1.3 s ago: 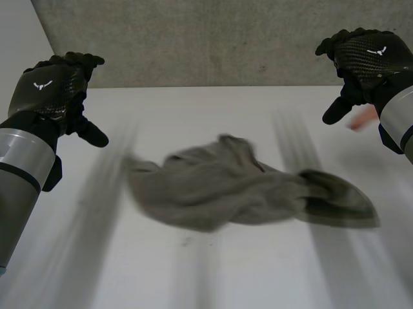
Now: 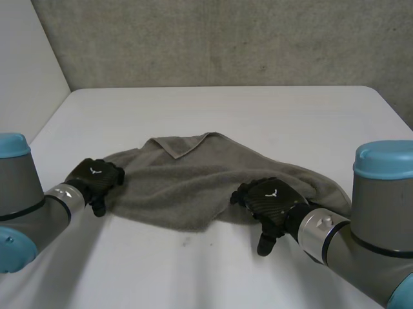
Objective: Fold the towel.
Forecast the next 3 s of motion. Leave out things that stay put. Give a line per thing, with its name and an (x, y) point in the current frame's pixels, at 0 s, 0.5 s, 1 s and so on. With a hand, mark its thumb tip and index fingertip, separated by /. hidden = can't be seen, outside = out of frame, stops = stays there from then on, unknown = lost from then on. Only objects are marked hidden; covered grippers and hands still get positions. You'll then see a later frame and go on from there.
gray towel: (216, 182) (216, 182) (220, 182) (222, 178) (224, 175) (212, 180) (210, 182)
left robot hand: (100, 214)/(122, 181) (103, 205)/(115, 186) (106, 180)/(114, 169) (109, 168)/(118, 154) (112, 155)/(122, 139) (122, 156)/(129, 145) (121, 153)/(128, 142)
right robot hand: (262, 254)/(232, 202) (261, 256)/(230, 205) (269, 247)/(245, 198) (290, 192)/(273, 159) (311, 137)/(301, 120) (311, 167)/(295, 124) (296, 198)/(285, 161)

